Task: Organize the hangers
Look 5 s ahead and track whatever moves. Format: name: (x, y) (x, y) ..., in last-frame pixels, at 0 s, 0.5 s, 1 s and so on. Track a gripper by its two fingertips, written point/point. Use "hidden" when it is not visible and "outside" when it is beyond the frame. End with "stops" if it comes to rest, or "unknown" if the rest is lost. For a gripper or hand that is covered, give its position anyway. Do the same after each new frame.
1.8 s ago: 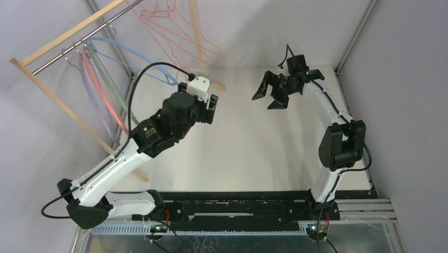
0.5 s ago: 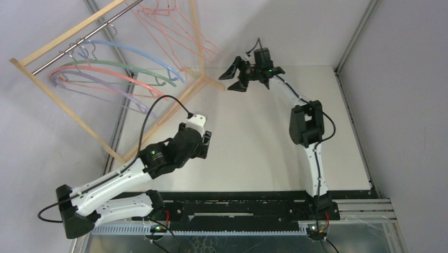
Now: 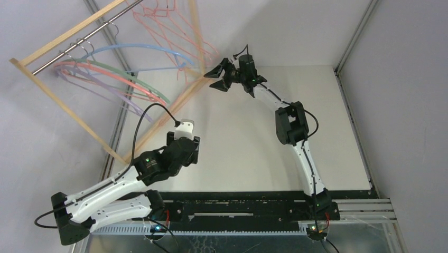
pink wire hanger: (170, 39) (169, 39) (166, 38) (164, 38) (162, 37) (162, 37) (165, 39) (169, 41) (173, 43) (178, 45) (187, 49)
robot's left gripper: (181, 146)/(196, 149) (171, 148)/(189, 148) (182, 134)/(199, 137) (181, 120)/(197, 124) (169, 112)/(185, 114) (167, 111)/(183, 115) (165, 109)/(179, 111) (176, 111)/(177, 112) (179, 111)/(179, 111) (178, 95)/(178, 95) (179, 89)/(179, 89)
robot's right gripper: (205, 76)/(210, 85) (205, 78)/(209, 87) (219, 85)/(222, 95) (225, 80)/(227, 90) (225, 78)/(227, 88) (227, 77)/(229, 87) (232, 76)/(233, 86) (235, 78)/(236, 88) stops

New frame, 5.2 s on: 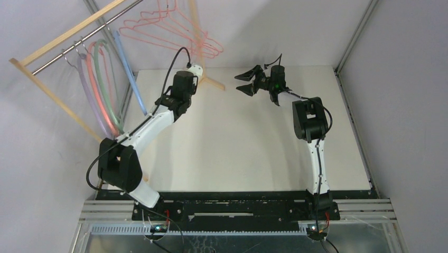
pink wire hanger: (192, 50) (200, 59) (206, 67) (214, 71) (222, 71) (228, 67) (230, 70) (233, 89) (231, 104) (230, 116) (233, 119)
robot's left gripper: (180, 90)/(180, 90) (184, 92)/(184, 92) (188, 83)/(188, 83) (197, 93)/(197, 93) (203, 91)/(203, 91) (207, 85)/(207, 85) (209, 85)/(209, 85) (211, 103)/(211, 103) (204, 117)/(204, 117) (204, 124)/(204, 124) (206, 127)/(206, 127)
robot's right gripper: (236, 77)/(237, 87) (236, 77)/(237, 87) (236, 77)/(237, 87) (236, 78)/(237, 88) (236, 80)/(237, 90) (237, 80)/(238, 90) (241, 81)/(243, 91) (270, 83)/(276, 92) (251, 97)/(261, 98) (246, 112)/(256, 108) (251, 121)/(263, 114)

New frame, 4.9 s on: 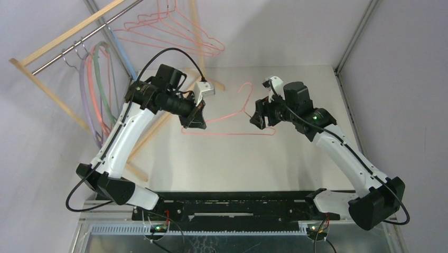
pink wire hanger: (233, 119) (235, 117) (232, 117) (238, 107) (249, 92) (253, 95) (256, 91) (240, 72) (210, 53) (181, 47) (184, 51)
robot's left gripper: (206, 127)/(206, 127) (206, 125)/(206, 125) (203, 119)/(203, 119) (194, 102)/(201, 111) (184, 96)/(200, 112) (188, 101)/(202, 117) (193, 116)/(206, 131) (198, 132)/(211, 147) (199, 137)/(213, 150) (194, 144)/(208, 157) (199, 133)/(215, 144)
robot's right gripper: (250, 121)/(261, 114) (253, 125)/(263, 120) (259, 130)/(259, 130) (265, 121)/(265, 121) (275, 114)/(275, 114) (275, 119)/(275, 119) (283, 119)/(283, 119) (267, 94)/(267, 94) (240, 74)/(240, 74) (218, 67)/(218, 67) (219, 73)/(219, 73)

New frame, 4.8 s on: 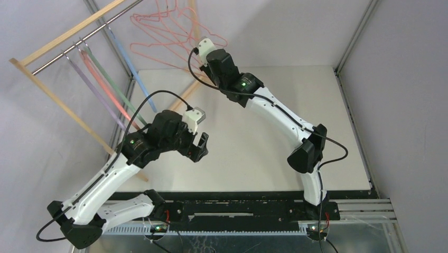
pink wire hanger: (176, 49) (201, 54) (227, 60) (237, 61) (238, 69) (239, 71) (236, 76) (233, 80) (228, 80) (228, 81) (231, 71)
robot's left gripper: (192, 139)/(207, 151) (211, 124)/(228, 133) (223, 110)/(238, 117) (219, 93)/(236, 97) (224, 81)/(241, 85) (234, 86)/(250, 90) (239, 78)/(254, 80) (242, 88)/(257, 91) (240, 89)/(255, 91) (246, 89)/(255, 90) (249, 88)/(249, 88)
robot's right gripper: (216, 68)/(216, 68) (237, 75)/(237, 75) (262, 81)/(262, 81) (265, 87)/(265, 87) (263, 94)/(263, 94) (265, 97)/(265, 97) (261, 104)/(261, 104) (257, 101)/(257, 101) (249, 106)/(249, 106) (248, 107)/(248, 107) (242, 104)/(242, 104)

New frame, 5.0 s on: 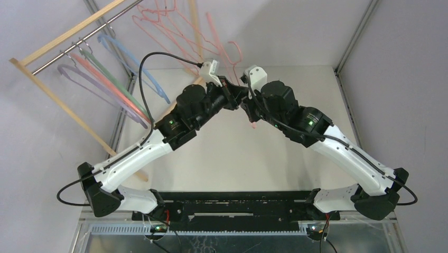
pink wire hanger: (231, 70) (221, 77) (206, 79) (185, 67) (167, 52) (157, 39) (155, 37) (153, 37) stops
robot's left gripper: (249, 89)/(249, 89) (244, 91)/(244, 91) (227, 97)/(227, 97) (209, 81)/(209, 81) (188, 59)/(188, 59) (183, 48)/(183, 48) (177, 44)/(177, 44) (172, 42)/(172, 42) (167, 46)/(167, 46) (164, 51)/(169, 45) (164, 54)/(180, 42)
robot's right gripper: (242, 104)/(242, 104) (237, 107)/(251, 97) (267, 90)/(291, 83) (265, 91)/(288, 85) (264, 91)/(286, 85) (263, 92)/(285, 85) (262, 91)/(284, 85) (261, 92)/(282, 86) stops

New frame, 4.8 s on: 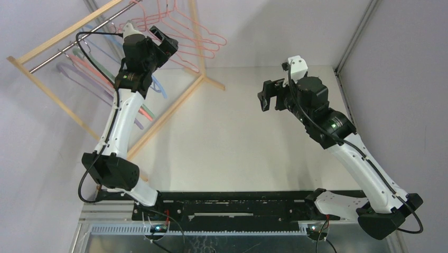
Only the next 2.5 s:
robot's left gripper: (162, 56)/(176, 42) (171, 56)/(190, 47) (194, 83)/(216, 83) (202, 114)/(223, 118) (203, 125)/(222, 128) (204, 128)/(223, 131)
robot's right gripper: (260, 93)/(282, 87) (256, 95)/(277, 90) (262, 98)/(282, 96) (268, 107)/(287, 108) (266, 116)/(284, 117) (265, 116)/(283, 115)

